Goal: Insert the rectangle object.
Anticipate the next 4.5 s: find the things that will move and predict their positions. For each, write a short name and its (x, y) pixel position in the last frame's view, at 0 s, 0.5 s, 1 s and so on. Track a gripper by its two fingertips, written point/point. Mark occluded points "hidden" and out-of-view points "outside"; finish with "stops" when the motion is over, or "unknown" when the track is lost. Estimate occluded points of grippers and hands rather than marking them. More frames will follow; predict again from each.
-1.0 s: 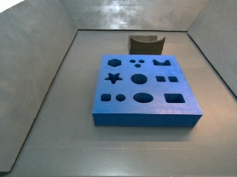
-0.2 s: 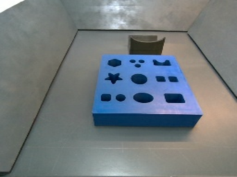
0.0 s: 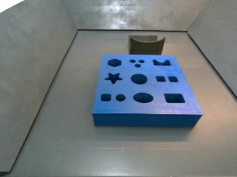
light blue rectangular peg: hidden (116, 0) (116, 2) (132, 4) (147, 6) (162, 22) (177, 43) (188, 64) (187, 71) (181, 80)
robot gripper: outside outside outside outside outside outside (190, 50)/(177, 41) (196, 69)/(185, 60) (194, 77)/(185, 68) (187, 84)/(180, 75)

